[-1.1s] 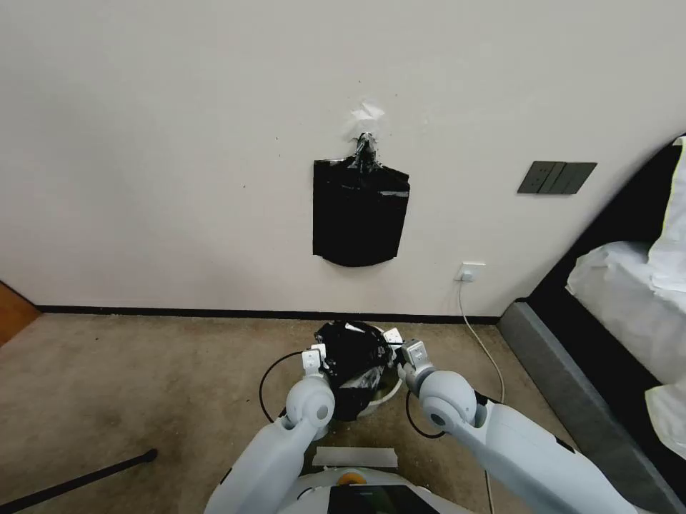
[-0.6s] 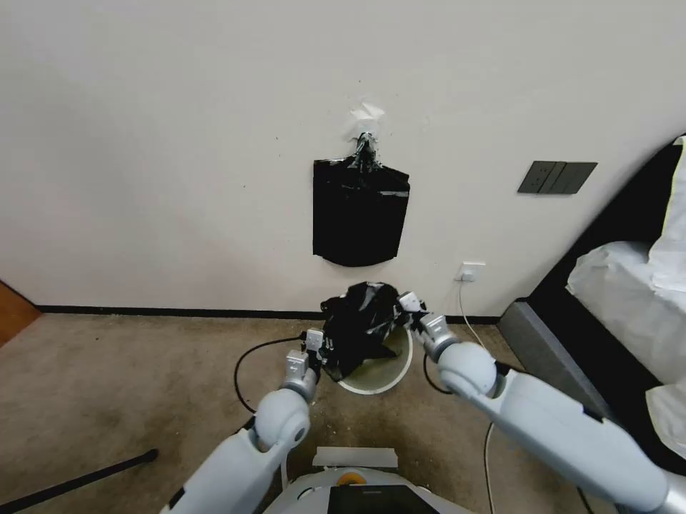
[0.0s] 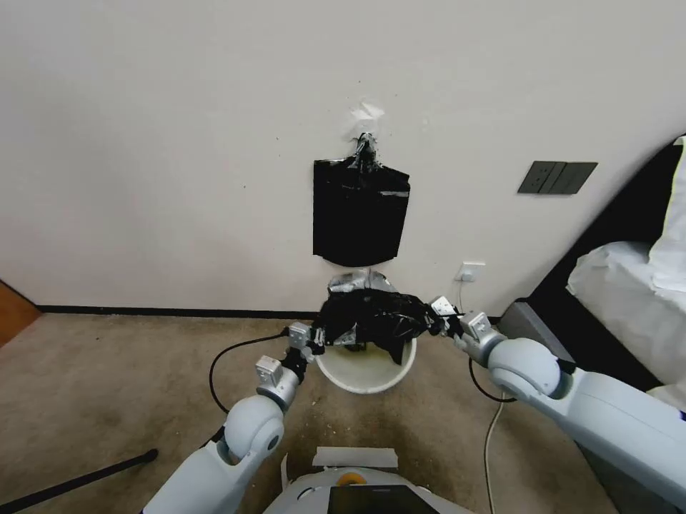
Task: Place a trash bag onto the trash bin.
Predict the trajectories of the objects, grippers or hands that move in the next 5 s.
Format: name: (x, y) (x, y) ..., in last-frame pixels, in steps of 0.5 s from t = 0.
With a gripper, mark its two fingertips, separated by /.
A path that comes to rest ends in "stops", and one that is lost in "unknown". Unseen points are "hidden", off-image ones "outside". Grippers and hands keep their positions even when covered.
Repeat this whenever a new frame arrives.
black plastic trash bag: (370, 316) (358, 319) (346, 316) (340, 319) (344, 323) (345, 327) (344, 329) (346, 346) (343, 344) stops
round white-rimmed trash bin: (364, 349) (348, 337) (344, 330) (336, 329) (340, 332) (344, 335) (343, 336) stops
robot's left gripper: (324, 312)/(325, 312) (314, 308)/(314, 308) (306, 314)/(306, 314) (296, 317)/(297, 316) (300, 319)/(300, 318) (303, 321)/(303, 321) (302, 326)/(303, 326) (308, 347)/(308, 347) (306, 342)/(306, 342) (308, 342)/(308, 342) (303, 336)/(304, 336)
robot's right gripper: (416, 307)/(416, 307) (397, 339)/(397, 340) (397, 341)/(386, 346) (422, 334)/(391, 347) (387, 337)/(359, 369) (372, 352)/(361, 368) (359, 372)/(359, 372) (352, 399)/(352, 399) (351, 402)/(351, 402) (366, 393)/(365, 393) (372, 386)/(367, 396)

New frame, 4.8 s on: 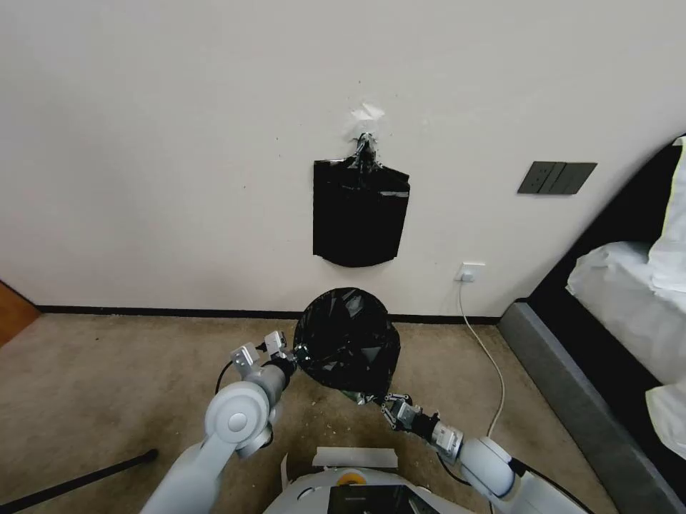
black plastic trash bag: (347, 343) (343, 337) (345, 336) (355, 341) (356, 345) (356, 346) (358, 348) (358, 349) (354, 369) (354, 376) (355, 377)
round white-rimmed trash bin: (346, 343) (342, 338) (345, 338) (355, 344) (356, 347) (355, 348) (355, 349) (355, 350) (352, 368) (353, 374) (355, 376)
robot's left gripper: (308, 342)/(308, 342) (298, 328)/(298, 328) (308, 329)/(308, 329) (321, 330)/(322, 330) (313, 334)/(313, 334) (313, 334)/(313, 334) (314, 336)/(314, 336) (314, 338)/(314, 338) (314, 363)/(314, 363) (316, 369)/(316, 369) (309, 358)/(324, 355)
robot's right gripper: (368, 390)/(366, 393) (379, 380)/(366, 402) (369, 361)/(359, 370) (351, 345)/(350, 345) (333, 343)/(333, 343) (338, 342)/(338, 342) (341, 340)/(341, 340) (339, 336)/(339, 336) (358, 342)/(341, 353) (378, 345)/(347, 362) (390, 336)/(358, 350)

